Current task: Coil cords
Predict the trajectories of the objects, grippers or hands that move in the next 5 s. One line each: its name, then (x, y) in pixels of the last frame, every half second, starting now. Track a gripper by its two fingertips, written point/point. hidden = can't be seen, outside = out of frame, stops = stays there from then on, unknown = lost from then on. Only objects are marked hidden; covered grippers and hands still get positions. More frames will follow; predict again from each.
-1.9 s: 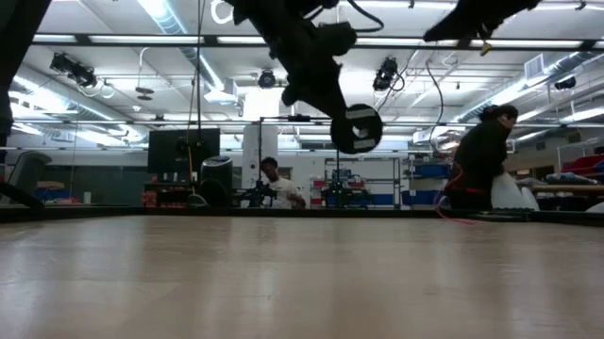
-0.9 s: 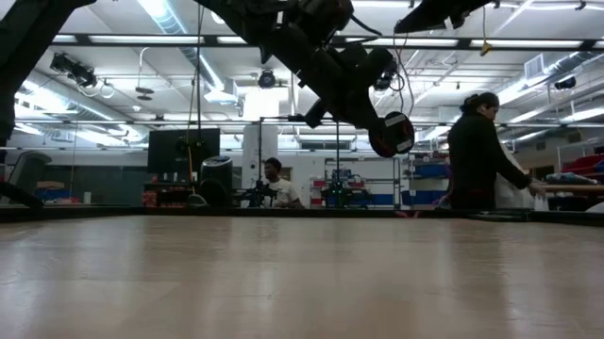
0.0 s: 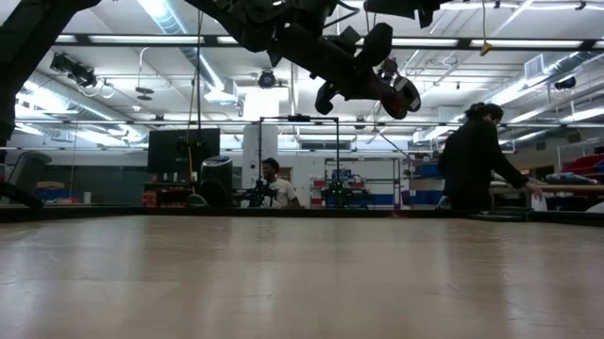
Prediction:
black wire spool: (400, 97) (412, 76) (411, 56) (410, 35) (410, 33) (410, 36) (411, 39) (412, 37) (413, 37) (411, 33) (412, 29)
red cord: (392, 141) (394, 137) (392, 143) (389, 149) (387, 154) (384, 158) (381, 162) (384, 164) (399, 170) (407, 173) (424, 168)
robot's left gripper: (391, 96)/(391, 96) (400, 78)/(400, 78) (403, 52)/(403, 52) (402, 32)/(402, 32) stops
robot's right gripper: (365, 6)/(365, 6) outside outside outside (370, 22)/(370, 22) (378, 12)/(378, 12) (370, 32)/(370, 32) (372, 30)/(371, 30) (381, 39)/(377, 44) (397, 49)/(392, 52) (452, 76)/(449, 81)

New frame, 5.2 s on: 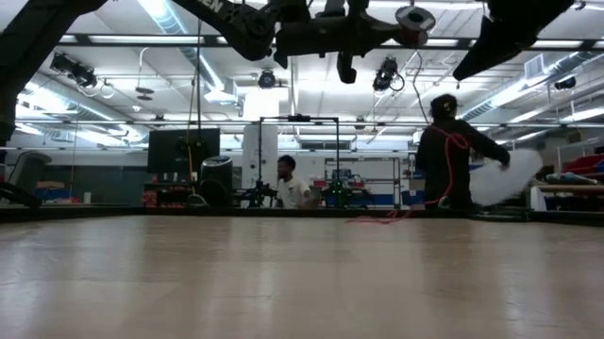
black wire spool: (413, 27) (439, 64) (404, 153) (413, 132) (411, 130) (414, 130) (419, 103) (402, 67) (377, 40) hidden hidden
red cord: (432, 165) (441, 194) (440, 219) (441, 219) (441, 218) (435, 218) (434, 212) (397, 196) (355, 175) (367, 162) (379, 150)
robot's left gripper: (402, 28)/(402, 28) (426, 53)/(426, 53) (399, 144)/(399, 144) (408, 114)/(408, 114) (409, 109)/(409, 109) (397, 31)/(400, 30) (378, 30)/(382, 27) (333, 87)/(340, 79) (343, 74)/(350, 63) (348, 54)/(354, 39) (354, 30)/(357, 10)
robot's right gripper: (455, 76)/(456, 78) (480, 122)/(478, 123) (475, 106)/(469, 111) (429, 110)/(425, 112) (417, 119)/(417, 119) (422, 116)/(422, 116) (432, 91)/(432, 91) (409, 63)/(409, 63) (385, 34)/(385, 34) outside outside

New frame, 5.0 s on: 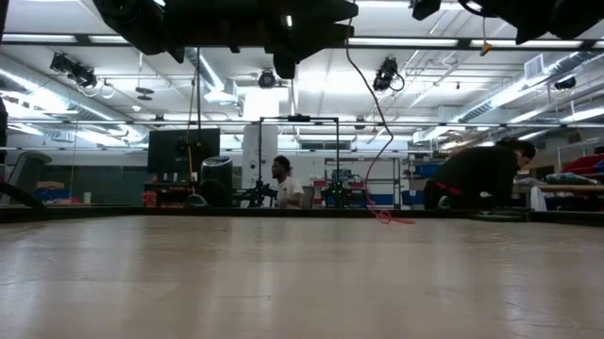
black wire spool: hidden hidden (404, 2) (404, 17) (401, 31) (393, 32) (388, 36) (384, 40) (383, 11) (387, 1) (391, 20)
red cord: (379, 149) (390, 150) (376, 157) (378, 170) (379, 179) (372, 178) (367, 179) (365, 180) (374, 163) (378, 157) (379, 162)
robot's left gripper: (354, 30)/(357, 10) (359, 35)/(363, 16) (363, 54)/(367, 37) (357, 89)/(362, 74) (356, 70)/(364, 55) (365, 42)/(375, 29) (372, 44)/(372, 44) (368, 41)/(368, 40) (366, 13)/(366, 13) outside (379, 14)/(379, 14)
robot's right gripper: outside outside outside (399, 30)/(399, 30) (419, 34)/(419, 34) (399, 31)/(399, 31) (396, 35)/(394, 37) (423, 49)/(418, 58) (405, 89)/(400, 97) (371, 116)/(368, 122) (384, 140)/(384, 140)

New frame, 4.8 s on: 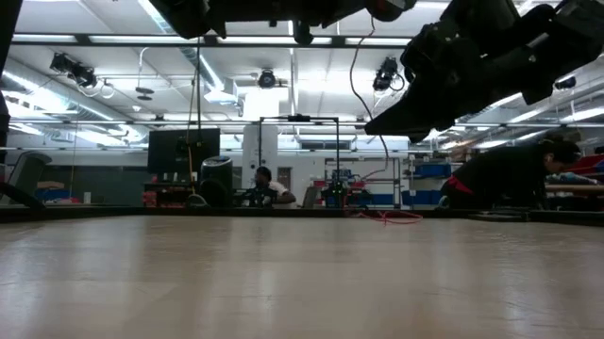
black wire spool: (389, 1) (390, 46) (373, 66) (355, 84) (347, 90) (358, 60) (366, 53) (369, 45) (370, 29) (371, 37) (368, 64)
red cord: (377, 160) (384, 161) (405, 134) (427, 111) (407, 120) (397, 153) (394, 170) (375, 174) (371, 167) (381, 158) (411, 134)
robot's left gripper: outside (376, 48)/(376, 48) (358, 62)/(358, 62) (342, 83)/(342, 83) (333, 90)/(333, 90) (344, 66)/(344, 66) (354, 55)/(354, 55) (356, 51)/(356, 51) (357, 30)/(357, 30) (357, 39)/(357, 39) (356, 71)/(356, 71)
robot's right gripper: (366, 130)/(366, 130) (421, 130)/(421, 130) (436, 59)/(436, 59) (412, 32)/(412, 32) (361, 17)/(361, 17) (338, 50)/(338, 50) (378, 97)/(378, 97) (410, 129)/(410, 133) (370, 150)/(371, 156) (370, 160)/(370, 160) (426, 92)/(426, 92)

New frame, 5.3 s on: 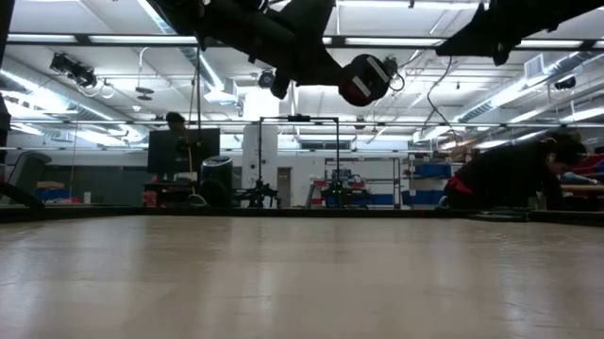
black wire spool: (364, 80) (369, 60) (370, 66) (378, 35) (380, 36) (373, 56) (365, 66) (356, 76) (359, 52) (357, 42) (352, 53)
red cord: (436, 113) (453, 141) (455, 143) (456, 140) (461, 134) (437, 127) (391, 118) (344, 110) (348, 131) (401, 121) (393, 114)
robot's left gripper: (350, 81)/(350, 81) (355, 62)/(355, 62) (357, 58)/(357, 58) (362, 42)/(362, 42) (371, 22)/(371, 22) (347, 82)/(347, 82) (343, 87)/(343, 87) (339, 85)/(339, 85) (349, 53)/(349, 53) (343, 31)/(343, 31) (342, 61)/(342, 61)
robot's right gripper: (436, 52)/(436, 52) (443, 88)/(443, 88) (446, 85)/(446, 85) (450, 82)/(450, 82) (459, 77)/(459, 77) (452, 41)/(452, 41) outside (354, 9)/(354, 9) (341, 49)/(341, 49) (398, 94)/(398, 94) (383, 30)/(383, 30)

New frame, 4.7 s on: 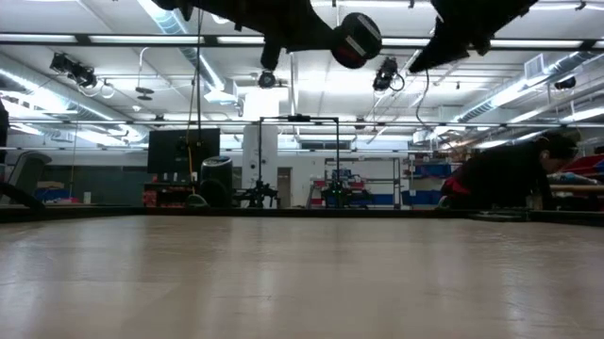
black wire spool: (356, 40) (350, 62) (335, 48) (333, 43) (333, 38) (334, 38) (333, 52) (331, 36) (335, 28) (339, 23) (342, 22)
red cord: (427, 113) (370, 115) (358, 105) (389, 90) (398, 84) (388, 97) (377, 85) (353, 67) (335, 75) (322, 85) (316, 99)
robot's left gripper: (341, 43)/(341, 43) (336, 69)/(336, 69) (323, 66)/(323, 66) (329, 50)/(329, 50) (325, 57)/(325, 57) (326, 54)/(326, 54) (323, 76)/(323, 76) (327, 52)/(327, 52) (333, 50)/(333, 50) (337, 40)/(337, 40) (337, 40)/(337, 40)
robot's right gripper: (412, 73)/(412, 73) (367, 32)/(367, 32) (341, 21)/(343, 23) (338, 37)/(344, 43) (375, 50)/(378, 54) (379, 61)/(380, 61) (363, 19)/(363, 19) (346, 0)/(346, 0) (325, 5)/(325, 5) (324, 54)/(324, 54) (368, 87)/(369, 89)

